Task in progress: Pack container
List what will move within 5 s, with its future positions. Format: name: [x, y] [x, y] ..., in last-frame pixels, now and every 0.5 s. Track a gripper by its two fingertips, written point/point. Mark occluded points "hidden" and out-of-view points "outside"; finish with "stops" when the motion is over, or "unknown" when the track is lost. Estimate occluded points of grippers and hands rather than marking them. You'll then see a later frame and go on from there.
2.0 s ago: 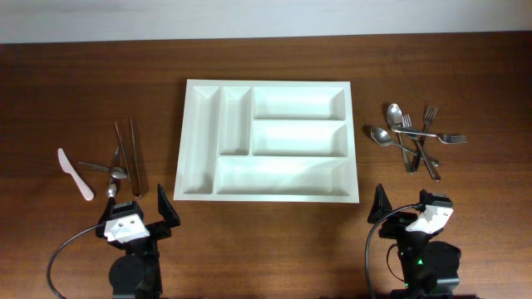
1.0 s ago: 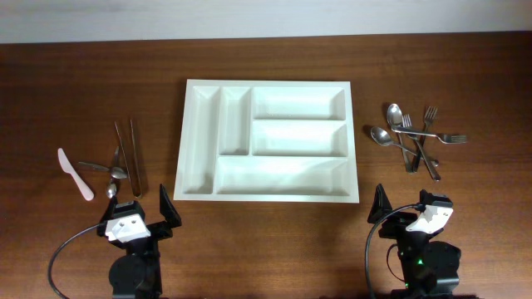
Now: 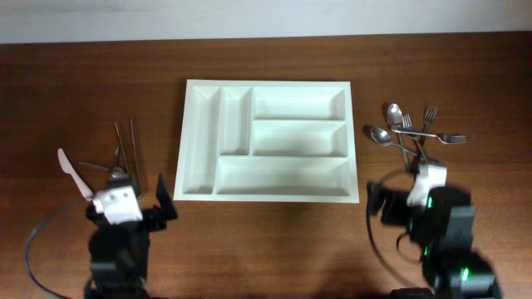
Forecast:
metal fork: [421, 147] [421, 147] [421, 147] [421, 147] [421, 147] hidden hidden hidden hidden [434, 147] hidden
robot's left gripper: [112, 183]/[161, 174] [80, 162]/[126, 146] [82, 172]/[124, 154] stops
robot's right gripper: [370, 180]/[411, 185] [371, 117]/[416, 121] [397, 114]/[438, 117] [375, 129]/[408, 129] [369, 132]/[398, 129] [368, 135]/[390, 131] [375, 137]/[391, 135] [381, 139]/[391, 137] [390, 136]/[391, 136] [387, 138]/[387, 138] [389, 142]/[389, 142]

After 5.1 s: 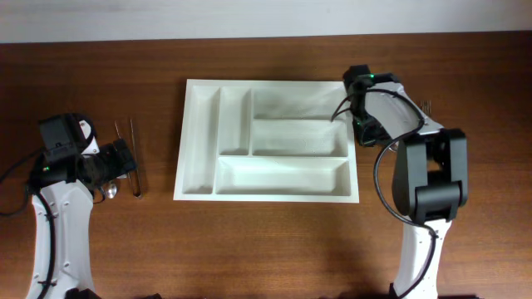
metal spoon: [399, 148] hidden hidden hidden hidden hidden [304, 149] stops
robot's right gripper: [385, 141]/[385, 141] [378, 116]/[378, 116] [314, 119]/[314, 119] [288, 126]/[288, 126] [280, 127]/[280, 126] [285, 126]/[290, 122] [396, 77]/[419, 75] [396, 117]/[414, 116] [401, 137]/[413, 136] [394, 137]/[406, 136] [392, 142]/[401, 141]

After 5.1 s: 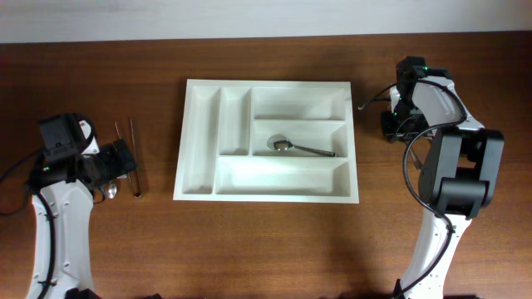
metal spoon: [405, 137] [406, 137] [407, 136] [407, 136] [406, 136] [405, 137] [402, 137] [395, 138] [387, 130] [364, 124] [335, 130]
robot's right gripper: [392, 141]/[402, 141] [391, 140]/[404, 140] [389, 140]/[401, 140] [397, 128]/[409, 128] [405, 127]/[417, 127] [400, 137]/[411, 137] [402, 140]/[402, 140] [395, 141]/[395, 141] [384, 128]/[385, 128] [366, 121]/[366, 121] [301, 136]/[302, 136]

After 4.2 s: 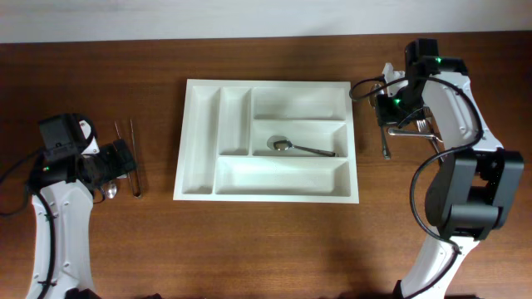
metal spoon: [382, 121] [353, 127] [324, 132] [301, 138] [299, 146] [298, 151] stops
robot's right gripper: [380, 123]/[381, 123] [332, 125]/[332, 125] [301, 131]/[301, 130] [302, 139]/[302, 134] [315, 124]/[323, 115] [392, 92]/[397, 93] [428, 106]/[436, 112] [417, 143]/[422, 149] [412, 135]/[419, 144] [409, 134]/[415, 143] [410, 128]/[416, 138]

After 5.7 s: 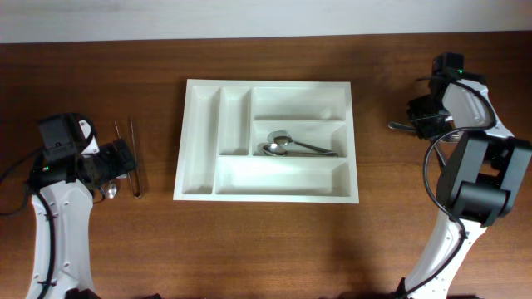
metal fork: [426, 131] [426, 135] [429, 134] [428, 122] [397, 84] [324, 86] [305, 100] [298, 110] [293, 113] stops
robot's right gripper: [416, 125]/[422, 135] [418, 132]/[422, 140] [420, 143]/[420, 143] [433, 118]/[433, 118] [374, 81]/[375, 81] [322, 87]/[322, 87] [305, 96]/[305, 95] [300, 100]/[312, 81] [420, 72]/[446, 68] [426, 127]/[444, 128] [426, 143]/[441, 144]

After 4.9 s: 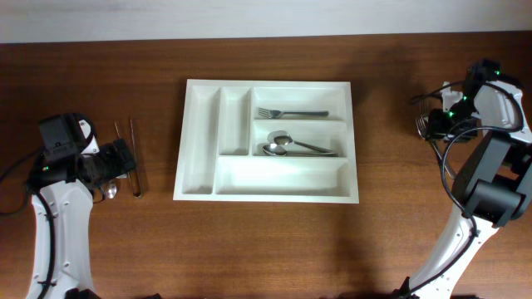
metal fork: [436, 147] [436, 149] [433, 142] [424, 118] [401, 104] [357, 104] [313, 104] [304, 105] stops
metal fork: [433, 135] [437, 140] [444, 147] stops
robot's right gripper: [427, 139]/[443, 141] [432, 145]/[434, 146] [437, 148]/[437, 148] [439, 130]/[439, 130] [352, 87]/[353, 87] [306, 90]/[306, 89] [303, 104]/[310, 89] [366, 75]/[385, 74] [435, 107]/[446, 130] [458, 139]/[461, 163] [459, 137]/[459, 157]

